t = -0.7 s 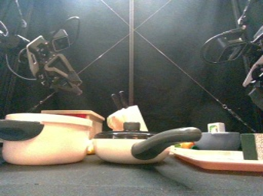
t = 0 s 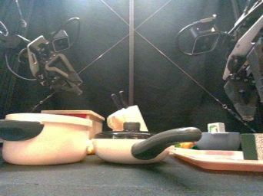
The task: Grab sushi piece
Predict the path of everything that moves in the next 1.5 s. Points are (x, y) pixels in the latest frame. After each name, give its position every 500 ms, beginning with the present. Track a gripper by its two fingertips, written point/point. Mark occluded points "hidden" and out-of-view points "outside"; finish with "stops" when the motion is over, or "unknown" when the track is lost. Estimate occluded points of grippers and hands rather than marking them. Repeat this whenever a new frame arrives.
right gripper: (248, 120)/(261, 118) (247, 131)/(261, 130) (248, 141)/(261, 141) (247, 141)/(261, 142)

